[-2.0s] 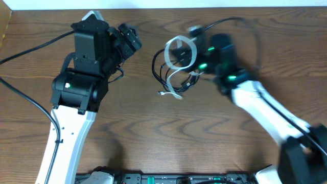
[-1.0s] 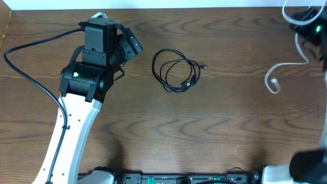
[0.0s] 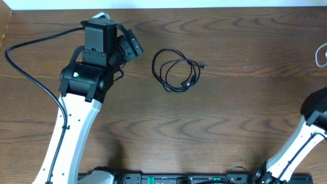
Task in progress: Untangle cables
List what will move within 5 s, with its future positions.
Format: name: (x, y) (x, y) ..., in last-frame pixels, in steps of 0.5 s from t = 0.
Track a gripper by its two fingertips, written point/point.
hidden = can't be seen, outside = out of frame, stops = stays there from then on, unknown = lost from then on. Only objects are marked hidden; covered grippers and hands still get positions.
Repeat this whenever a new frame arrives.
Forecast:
white cable: (323, 56) (318, 54) (312, 53) (306, 55) (305, 55) (304, 54) (316, 61) (317, 60) (313, 57) stops
robot's left gripper: (112, 49)/(135, 38) (113, 51)/(136, 40) (112, 55)/(136, 45) (112, 54)/(136, 45) (112, 54)/(136, 45) (112, 54)/(136, 44) (114, 53)/(138, 43) (114, 53)/(138, 43) (116, 53)/(139, 44) (136, 59)/(159, 54) (147, 70)/(167, 67)
robot's right gripper: outside (325, 39)/outside (318, 57)/outside (326, 70)/outside (308, 47)/(325, 61) (297, 49)/(299, 51) outside outside (326, 53)/outside (292, 16)/(306, 28) (239, 32)/(255, 39)

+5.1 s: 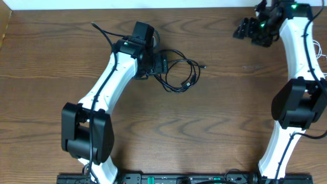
black cable with small plug: (177, 71) (177, 71) (177, 71) (177, 71) (177, 71) (178, 70) (175, 61) (172, 48) (186, 41) (174, 38) (167, 47)
black cable with USB plug: (176, 71) (176, 71) (176, 71) (176, 71) (176, 71) (177, 70) (172, 61) (171, 48) (185, 42) (173, 38) (159, 53)
robot's left gripper: (148, 72)/(167, 68) (160, 78)/(169, 76) (161, 76)/(167, 74) (159, 78)/(165, 76) (158, 81)/(163, 79) (160, 79)/(161, 79) (165, 48)/(166, 48) (174, 37)/(175, 37) (189, 26)/(190, 26) (155, 7)/(156, 7) (127, 3)/(128, 3)
robot's right gripper: (234, 36)/(250, 42) (225, 47)/(240, 52) (225, 48)/(240, 54) (224, 48)/(240, 53) (225, 47)/(240, 53) (224, 49)/(239, 54) (196, 50)/(207, 51) (177, 51)/(185, 51) (176, 52)/(186, 52) (193, 59)/(203, 63) (201, 64)/(212, 67)

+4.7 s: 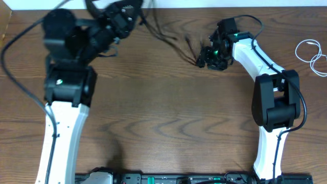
black cable with small plug: (170, 37) (165, 54) (167, 60) (170, 60) (170, 60) (170, 61) (173, 61) (204, 56) (273, 61) hidden (314, 82)
black cable with USB plug: (168, 36) (154, 64) (152, 73) (156, 71) (156, 71) (156, 72) (157, 71) (161, 65) (176, 60) stops
robot's left gripper: outside (142, 15)/(143, 14) (163, 25)/(164, 25) (163, 24)/(163, 23) (163, 24)/(163, 23) (163, 25)/(164, 25) (158, 34)/(166, 27) (151, 42)/(162, 35) (144, 49)/(156, 44) stops
robot's right gripper: (197, 63)/(208, 67) (193, 66)/(204, 66) (186, 53)/(193, 45) (165, 66)/(167, 54) (162, 64)/(162, 60) (163, 62)/(163, 62) (168, 56)/(168, 56) (228, 29)/(228, 29) outside outside outside

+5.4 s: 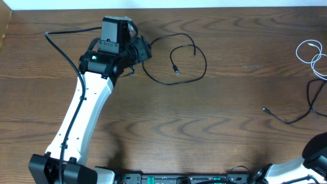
black cable with USB plug: (176, 60) (176, 60) (176, 60) (176, 61) (175, 60) (171, 53) (167, 57) (172, 54) (176, 51) (247, 59) (312, 84)
robot's left gripper: (136, 52)/(149, 47) (140, 65)/(150, 60) (141, 71)/(149, 67) (143, 72)/(148, 70) (145, 70)/(146, 70) (145, 42)/(146, 42) (152, 44)/(152, 43) (154, 45)/(154, 44) (147, 51)/(153, 39) (141, 53)/(150, 43) (141, 53)/(150, 43)
robot's right gripper: outside (289, 18)/(308, 35) (271, 20)/(292, 33) (268, 25)/(290, 36) (256, 29)/(278, 36) (207, 42)/(223, 32) (175, 54)/(182, 39) (158, 58)/(161, 51) (177, 39)/(177, 39) outside outside

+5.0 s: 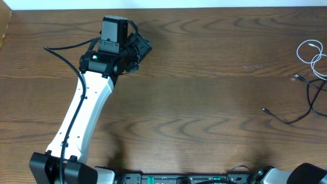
black cable with USB plug: (317, 86) (315, 96) (311, 94) (311, 93) hidden hidden hidden (311, 93) stops
robot's left gripper: (141, 53)/(150, 43) (141, 53)/(150, 43) (139, 52)/(151, 44) (119, 62)/(143, 52) stops
robot's right gripper: outside outside outside (247, 28)/(266, 33) (215, 65)/(240, 57) (218, 79)/(245, 69) (241, 70)/(275, 59) (244, 98)/(275, 92) (235, 107)/(263, 98) stops

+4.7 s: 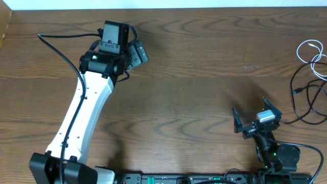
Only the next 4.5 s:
robot's left gripper: (117, 62)/(141, 52) (117, 62)/(141, 52) (113, 71)/(138, 62) (96, 89)/(122, 80) (82, 106)/(105, 92) (78, 112)/(98, 99) stops

